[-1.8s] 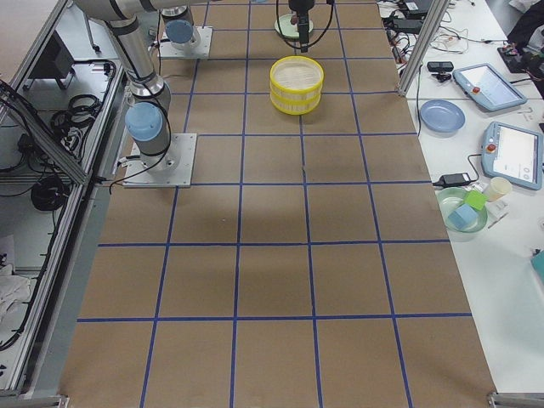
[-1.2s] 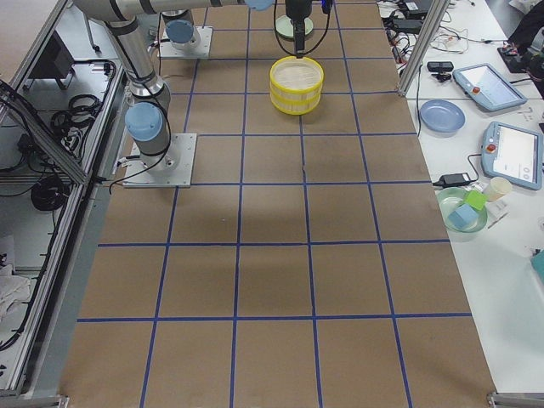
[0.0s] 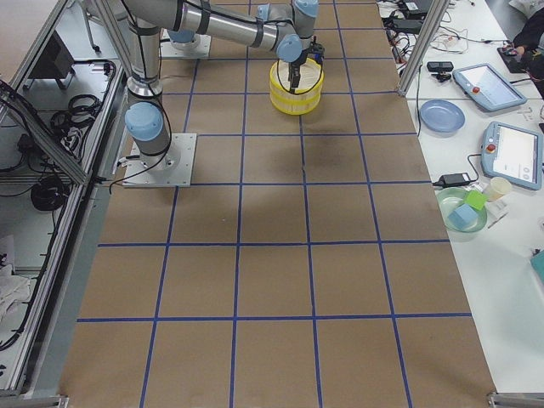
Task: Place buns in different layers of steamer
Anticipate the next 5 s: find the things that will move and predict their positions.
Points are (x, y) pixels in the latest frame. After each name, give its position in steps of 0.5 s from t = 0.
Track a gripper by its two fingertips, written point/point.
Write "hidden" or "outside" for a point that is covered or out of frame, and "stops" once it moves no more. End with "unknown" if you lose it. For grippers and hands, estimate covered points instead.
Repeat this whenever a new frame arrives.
yellow steamer top layer: (297, 79) (293, 78) (289, 78) (288, 81) (290, 89) (292, 96) (291, 96) stops
robot's left gripper: outside outside (306, 2)/(304, 11) (307, 6)/(304, 16) (306, 9)/(304, 18) (305, 17)/(302, 26) (301, 23)/(299, 30) (300, 27)/(299, 29) (306, 19)/(305, 21) (311, 23)/(311, 24) (307, 39)/(307, 40)
robot's right gripper: (290, 82)/(291, 94) (288, 90)/(288, 94) (288, 92)/(288, 93) (300, 91)/(300, 93) (303, 108)/(303, 110) (299, 112)/(299, 114) (297, 112)/(297, 113) stops

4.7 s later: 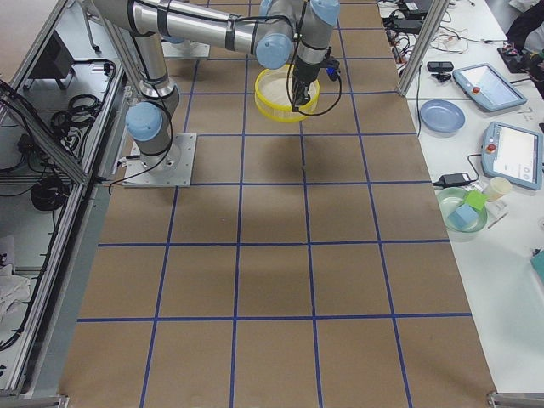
yellow steamer top layer: (287, 94) (287, 94) (287, 94) (286, 94) (287, 90) (287, 86) (287, 83) (288, 80) stops
robot's left gripper: (310, 28)/(310, 28) (304, 45)/(304, 46) (296, 57)/(296, 58) (296, 58)/(295, 63) (296, 55)/(295, 64) (295, 54)/(294, 63) (305, 31)/(308, 39) (305, 10)/(306, 19) (300, 3)/(299, 12) (297, 7)/(296, 16) (296, 13)/(295, 22)
robot's right gripper: (294, 110)/(294, 112) (294, 110)/(294, 111) (294, 110)/(294, 111) (294, 110)/(294, 111) (292, 110)/(293, 111) (292, 108)/(292, 110) (292, 91)/(292, 93) (294, 85)/(294, 86) (291, 88)/(291, 90) stops

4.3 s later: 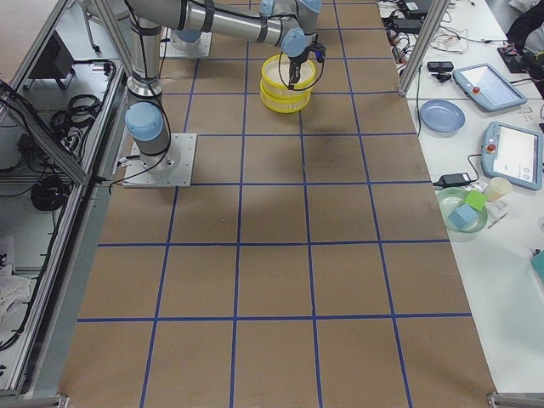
brown bun: hidden hidden hidden hidden hidden hidden hidden hidden (313, 11) (308, 23) (301, 40)
robot's left gripper: (298, 4)/(297, 13) (296, 11)/(295, 19) (297, 14)/(296, 23) (298, 15)/(297, 23) (297, 14)/(296, 23) (297, 17)/(296, 23) (296, 20)/(296, 22) (303, 15)/(303, 16) (312, 10)/(312, 11) (311, 21)/(312, 22) (300, 44)/(300, 44)
robot's right gripper: (290, 89)/(290, 90) (288, 89)/(288, 90) (288, 90)/(288, 91) (290, 91)/(290, 92) (290, 92)/(291, 93) (289, 91)/(289, 92) (289, 91)/(289, 93) (294, 78)/(296, 90) (293, 43)/(296, 56) (303, 36)/(305, 50) (307, 33)/(307, 48)

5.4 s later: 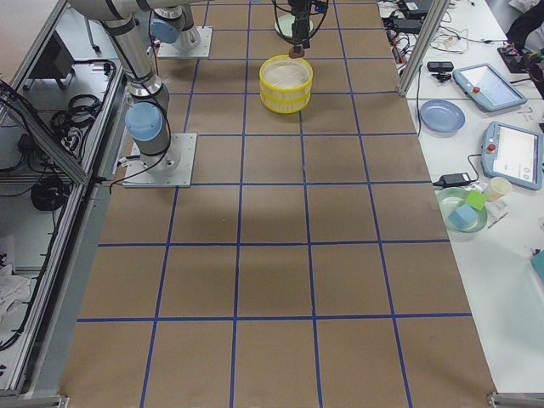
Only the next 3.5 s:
brown bun: (296, 53) (292, 68) (288, 82) stops
robot's left gripper: (295, 54)/(296, 54) (288, 57)/(293, 61) (286, 55)/(294, 61) (297, 35)/(303, 44) outside/(307, 6) outside outside outside
robot's right gripper: (307, 34)/(306, 50) (297, 36)/(296, 52) stops

